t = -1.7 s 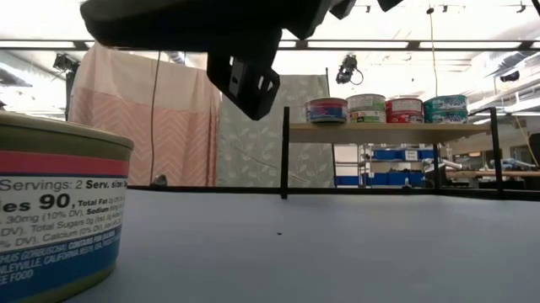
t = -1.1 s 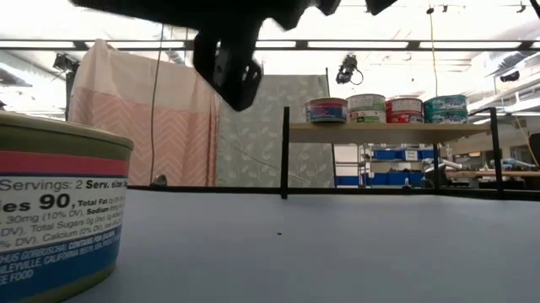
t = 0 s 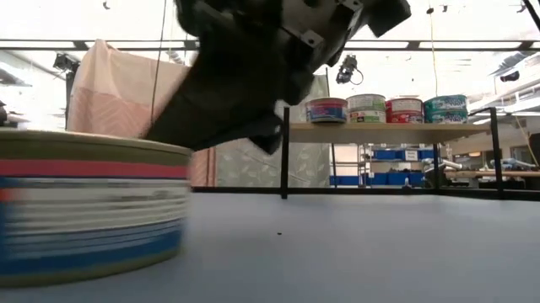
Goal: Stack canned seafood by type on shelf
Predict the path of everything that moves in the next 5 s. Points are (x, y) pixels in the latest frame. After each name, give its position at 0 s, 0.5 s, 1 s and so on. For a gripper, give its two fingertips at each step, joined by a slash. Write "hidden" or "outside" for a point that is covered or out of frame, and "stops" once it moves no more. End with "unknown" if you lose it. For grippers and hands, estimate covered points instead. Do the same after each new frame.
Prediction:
blue and pink salmon can: (83, 207) (178, 200) (197, 199) (197, 199) (202, 190) (245, 174) (270, 167) stops
robot's right gripper: (156, 168)/(156, 168) (212, 137)/(212, 137) (241, 137)/(241, 137) (260, 155)/(260, 155) (273, 174)/(273, 174) (312, 209)/(312, 209) (361, 218)/(360, 218) outside outside outside (291, 19)/(326, 74)

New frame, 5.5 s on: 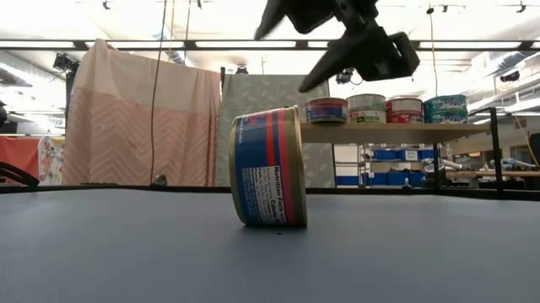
robot's left gripper: outside outside outside outside outside outside outside (210, 6)/(205, 2) (241, 82)/(213, 71) (262, 65)/(223, 62) (285, 100)/(241, 108)
robot's right gripper: (262, 38)/(304, 88) (245, 4)/(283, 67) outside/(247, 49) outside/(221, 51) outside/(263, 50) (277, 42)/(310, 90) outside/(301, 18) outside outside outside outside

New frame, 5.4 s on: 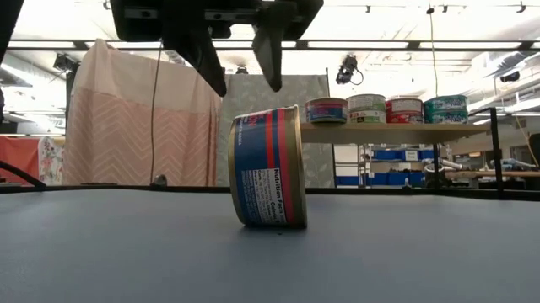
blue and pink salmon can: (268, 167) (268, 167) (268, 166) (265, 164) (262, 163) (259, 163) (255, 163) (259, 163) (274, 164) (285, 164) (300, 165)
robot's left gripper: (275, 88)/(225, 93) (285, 94)/(217, 107) (315, 84)/(245, 110) (306, 86)/(228, 109) (297, 85)/(214, 104) (274, 90)/(177, 105) (268, 94)/(172, 108) (275, 103)/(179, 116) (301, 102)/(219, 124) (319, 92)/(245, 121) (286, 101)/(216, 130)

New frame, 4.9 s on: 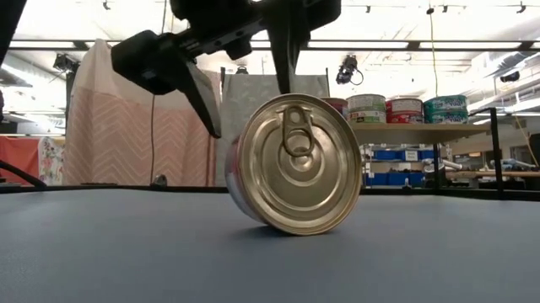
blue and pink salmon can: (294, 165) (324, 165) (329, 165) (326, 165) stops
robot's left gripper: (291, 105)/(221, 133) (355, 47)/(286, 98) (332, 88)/(269, 132) (298, 87)/(239, 132) (340, 55)/(277, 113) (339, 66)/(273, 117) outside/(304, 61) (395, 17)/(350, 65) outside outside outside

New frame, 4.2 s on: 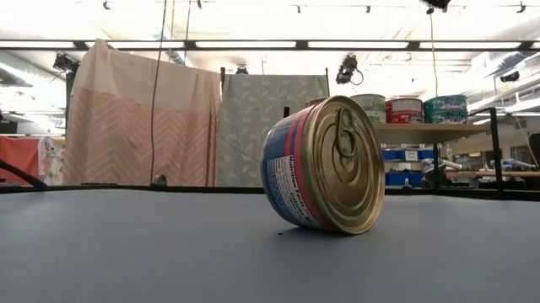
blue and pink salmon can: (323, 165) (323, 165) (323, 165) (323, 165) (323, 165) (323, 165) (323, 165) (319, 163) (315, 161) (305, 151) (294, 137)
robot's right gripper: outside outside outside (393, 91)/(338, 106) (400, 60)/(333, 86) (385, 44)/(308, 81) (369, 71)/(291, 108) (353, 103)/(281, 134) (353, 143)/(289, 167) (343, 148)/(299, 164) (274, 88)/(244, 105)

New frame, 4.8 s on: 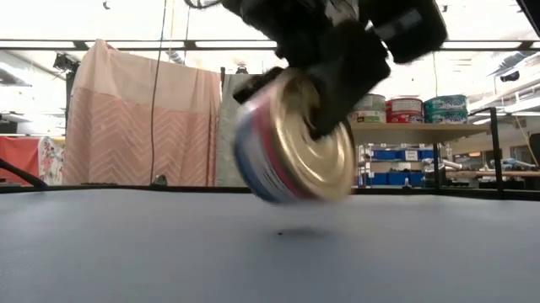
blue and pink salmon can: (294, 137) hidden hidden hidden hidden (377, 1) (399, 23) (358, 14) (354, 37) (326, 40) (333, 57)
robot's right gripper: (331, 133)/(288, 150) (220, 41)/(211, 55) outside outside outside outside (397, 11)/(407, 33) outside/(361, 23) (354, 24)/(355, 47) (327, 30)/(326, 51) (334, 49)/(332, 69)

